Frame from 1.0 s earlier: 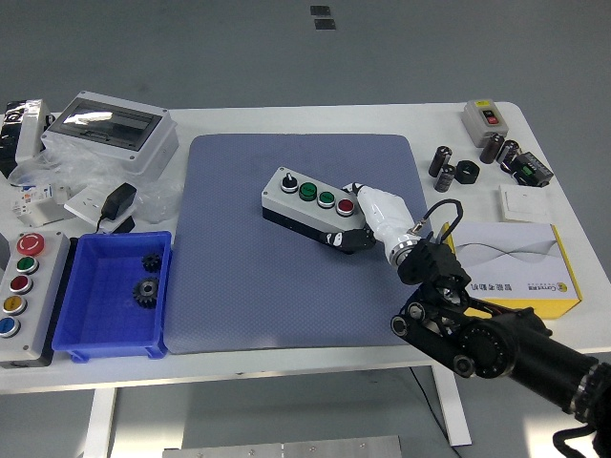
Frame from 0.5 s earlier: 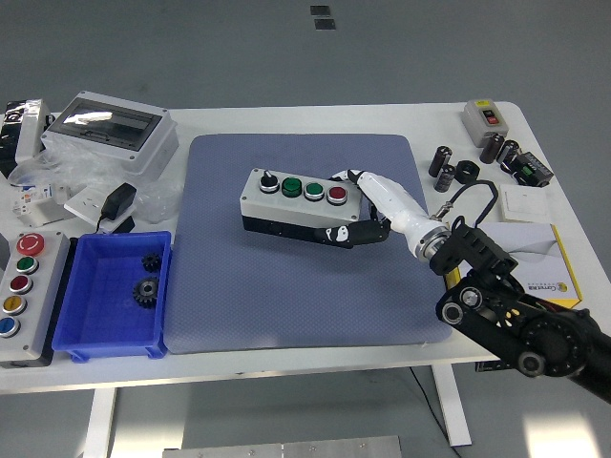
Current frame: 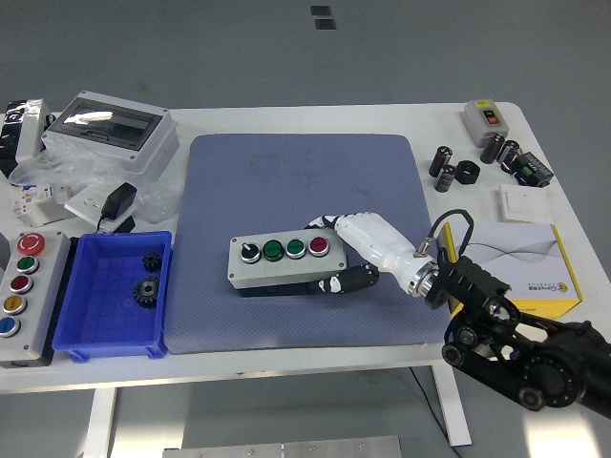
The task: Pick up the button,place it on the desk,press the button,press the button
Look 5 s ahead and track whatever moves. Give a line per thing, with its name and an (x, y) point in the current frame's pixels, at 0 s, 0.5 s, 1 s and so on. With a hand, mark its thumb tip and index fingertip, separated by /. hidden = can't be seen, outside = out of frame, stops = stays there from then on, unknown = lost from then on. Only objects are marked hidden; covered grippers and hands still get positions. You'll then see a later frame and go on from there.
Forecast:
grey four-button control box: (288, 262) (300, 264) (310, 264) (315, 263) stops
white five-fingered robot hand: (309, 286)/(305, 228) (319, 288)/(319, 231) (329, 284)/(322, 230) (338, 270)/(327, 217) (355, 252)/(338, 189) (360, 255)/(346, 195) (343, 260)/(322, 227) (347, 260)/(323, 244) (345, 257)/(321, 242) (346, 232)/(321, 209) (368, 181)/(359, 136)

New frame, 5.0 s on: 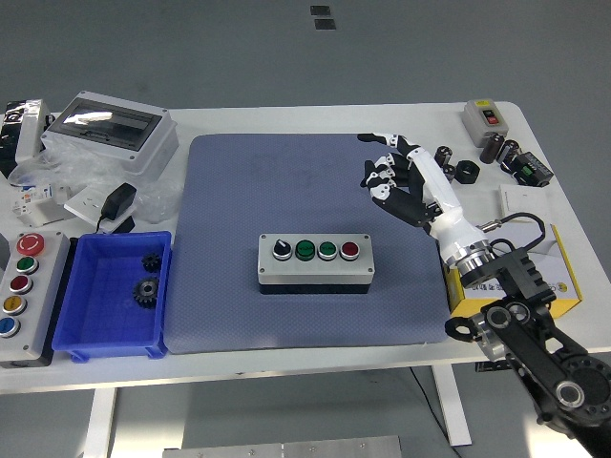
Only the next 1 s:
white five-fingered robot hand: (368, 181)/(359, 136) (388, 149)/(411, 98) (408, 154)/(438, 109)

